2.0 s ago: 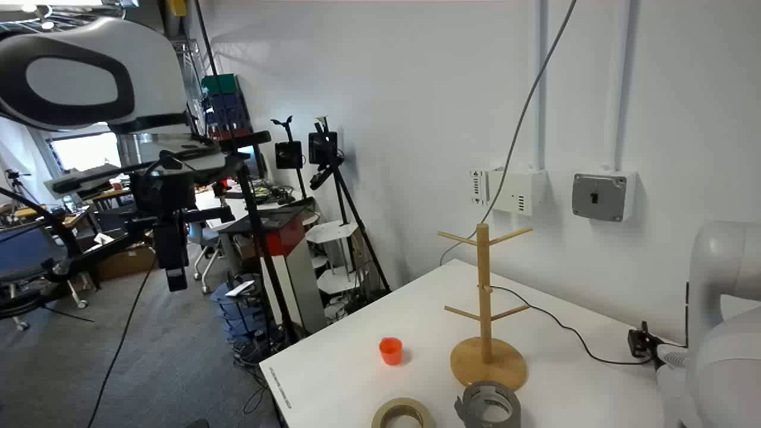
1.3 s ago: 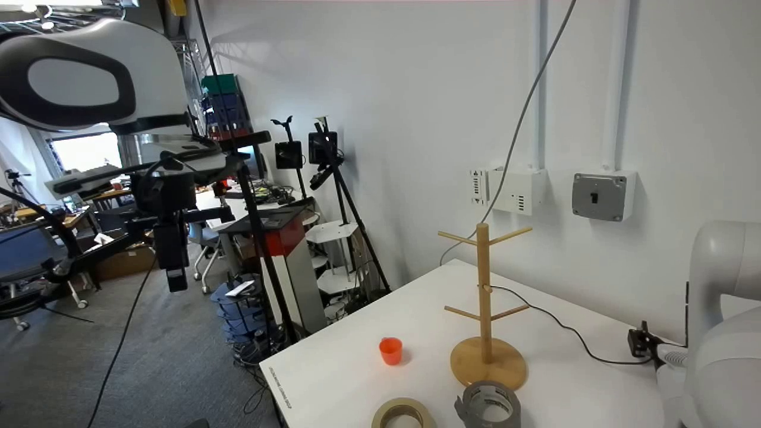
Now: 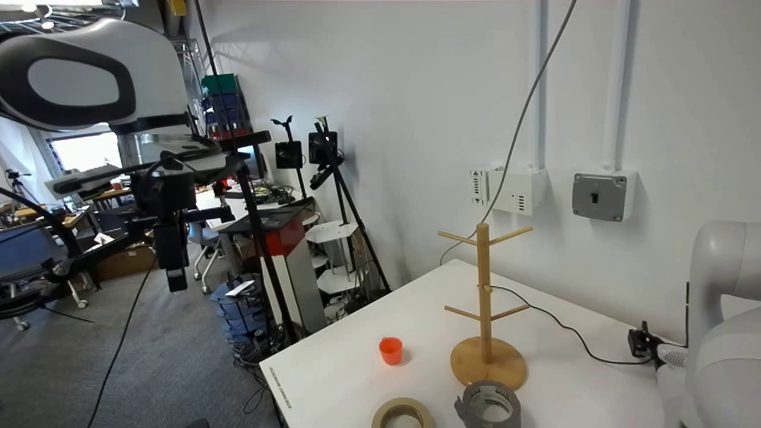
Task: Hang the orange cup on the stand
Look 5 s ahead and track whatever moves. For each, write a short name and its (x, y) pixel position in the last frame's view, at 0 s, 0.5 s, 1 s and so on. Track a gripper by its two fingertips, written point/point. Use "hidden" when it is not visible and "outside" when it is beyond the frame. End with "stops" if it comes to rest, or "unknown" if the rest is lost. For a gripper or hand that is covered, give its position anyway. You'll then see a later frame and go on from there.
gripper: (181, 288)/(184, 267) (181, 288)/(184, 267) (224, 252)/(224, 237) (272, 228)/(272, 218) (284, 235)/(285, 224) (327, 271)/(333, 253) (349, 288)/(356, 267) (351, 302)/(358, 281) (366, 343)/(368, 321) (371, 344)/(372, 321) (392, 353)/(385, 329)

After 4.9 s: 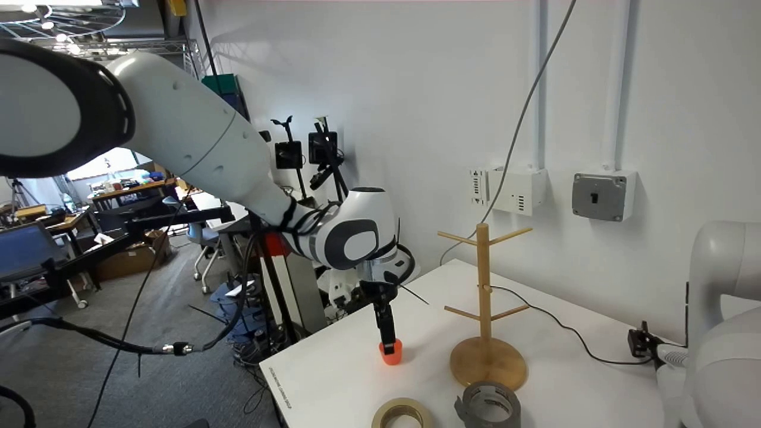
orange cup: (390, 351) (390, 351) (390, 351) (394, 351) (401, 353) (396, 350) (389, 349) (389, 348) (396, 361) (392, 369) (390, 351)
gripper: (390, 352)/(384, 327) (396, 362)/(385, 337) (402, 369)/(391, 344) (406, 368)/(399, 353) (407, 360)/(406, 359) (400, 358)/(400, 357) (392, 353)/(392, 352) (392, 355)/(392, 353) (402, 366)/(401, 364) (397, 380)/(397, 378) (399, 360)/(398, 358)

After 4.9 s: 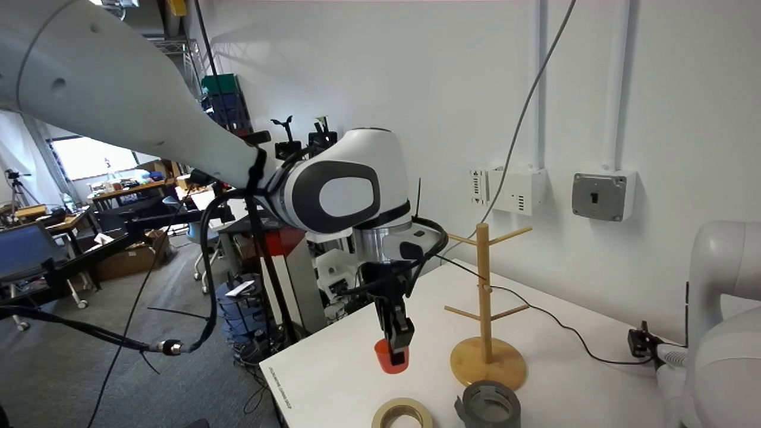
orange cup: (391, 355) (383, 320) (384, 288) (385, 282) (386, 275) (396, 257) (403, 251) (407, 249) (413, 242) (421, 240) (428, 241)
gripper: (399, 364)/(398, 362) (391, 330)/(390, 329) (393, 299)/(392, 297) (396, 297)/(395, 295) (396, 288)/(395, 287) (402, 266)/(401, 265) (414, 259)/(414, 258) (414, 260)/(413, 258) (420, 253)/(420, 252) (428, 250)/(427, 249) (435, 252)/(435, 250)

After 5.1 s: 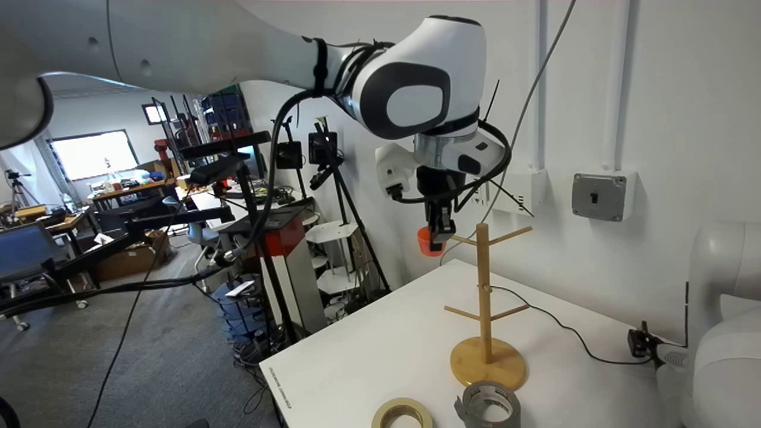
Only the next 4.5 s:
orange cup: (430, 241) (437, 242) (445, 246) (456, 254) (462, 259) stops
gripper: (438, 252)/(437, 250) (443, 253)/(443, 251) (448, 255)/(448, 251) (453, 258)/(449, 237) (461, 247)/(452, 219) (466, 224)/(451, 198) (460, 221)/(441, 194) (442, 230)/(422, 200) stops

